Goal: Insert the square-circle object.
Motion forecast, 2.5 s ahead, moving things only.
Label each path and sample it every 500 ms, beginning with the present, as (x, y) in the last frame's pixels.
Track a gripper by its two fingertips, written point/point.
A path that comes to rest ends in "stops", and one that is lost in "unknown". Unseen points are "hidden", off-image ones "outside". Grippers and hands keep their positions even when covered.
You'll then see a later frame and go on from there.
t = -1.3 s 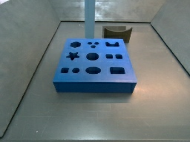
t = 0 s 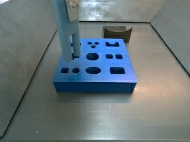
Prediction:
light blue square-circle peg: (67, 29) (68, 39) (68, 46) (66, 47) (65, 53) (65, 58)
white robot gripper: (74, 20)/(63, 17) (71, 32)/(65, 28) (69, 41)/(66, 36) (66, 42)/(66, 37) (64, 48)/(65, 43) (64, 53)/(65, 48)

